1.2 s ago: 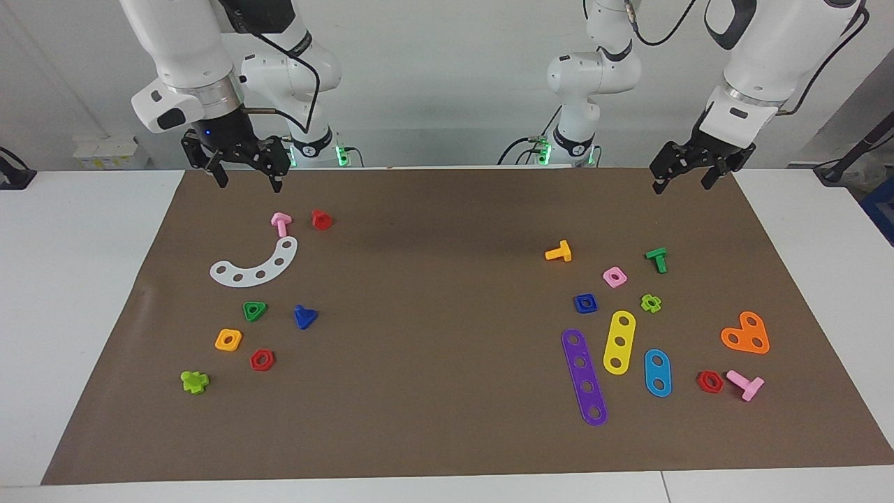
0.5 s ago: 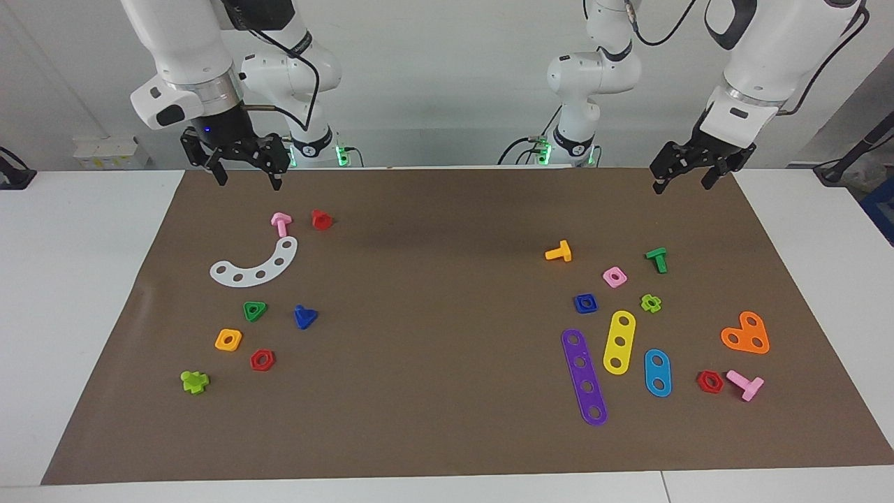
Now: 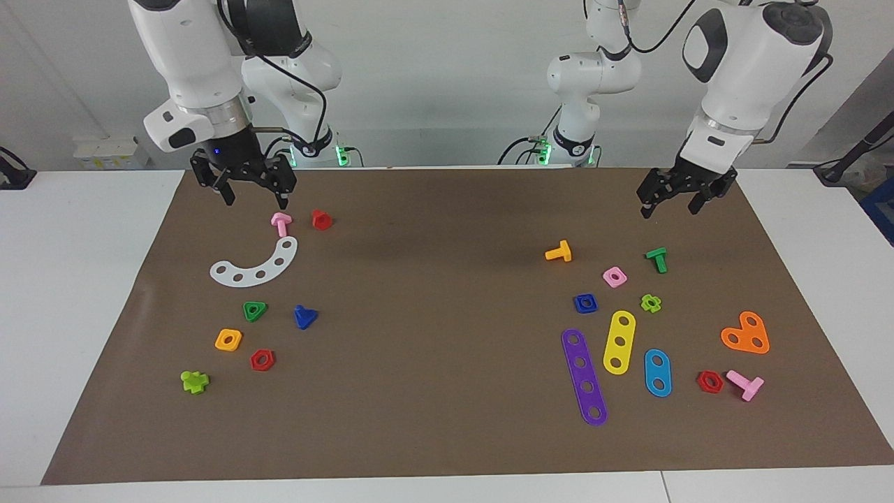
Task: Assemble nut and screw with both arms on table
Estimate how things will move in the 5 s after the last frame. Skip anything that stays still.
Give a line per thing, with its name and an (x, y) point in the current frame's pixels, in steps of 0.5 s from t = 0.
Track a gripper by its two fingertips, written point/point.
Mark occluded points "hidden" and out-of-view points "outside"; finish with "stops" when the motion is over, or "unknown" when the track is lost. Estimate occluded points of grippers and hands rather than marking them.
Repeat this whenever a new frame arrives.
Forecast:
blue triangular-head screw: (304, 317) (304, 317) (304, 317) (304, 317) (303, 317) (306, 317) (350, 312) (416, 309) (448, 310) stops
blue square nut: (585, 303) (585, 303) (585, 303) (585, 303) (586, 304) (589, 305) (595, 308) (568, 310) (536, 314) (486, 312) (452, 305)
robot's left gripper: (651, 213)/(695, 208) (616, 254)/(656, 249) (590, 284)/(626, 277) (574, 303)/(606, 298) (576, 307)/(599, 303) (580, 308)/(596, 305) (588, 311)/(606, 308) (557, 313)/(576, 310) (516, 320)/(534, 316) (470, 321)/(489, 315) (443, 308)/(462, 303)
robot's right gripper: (231, 201)/(281, 205) (249, 256)/(295, 258) (265, 306)/(307, 307) (281, 319)/(316, 320) (287, 315)/(316, 316) (289, 317)/(311, 317) (352, 310)/(374, 308) (430, 309)/(451, 309) (428, 305)/(461, 306) (377, 282)/(418, 287) (284, 263)/(329, 270)

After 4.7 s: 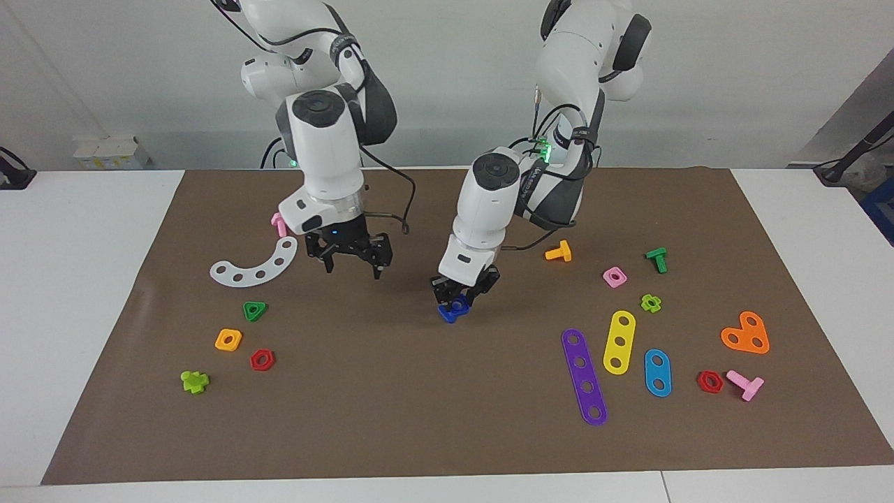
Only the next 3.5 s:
robot's left gripper: (448, 311)/(467, 306) (442, 306)/(460, 301) (439, 307)/(457, 303) (441, 311)/(461, 306) (444, 314)/(481, 304) (556, 288)/(596, 273) (631, 234)/(672, 223) (653, 208)/(697, 199)
robot's right gripper: (332, 271)/(375, 277) (250, 258)/(296, 266) (203, 243)/(252, 248) (203, 212)/(252, 217) (205, 195)/(255, 199) stops

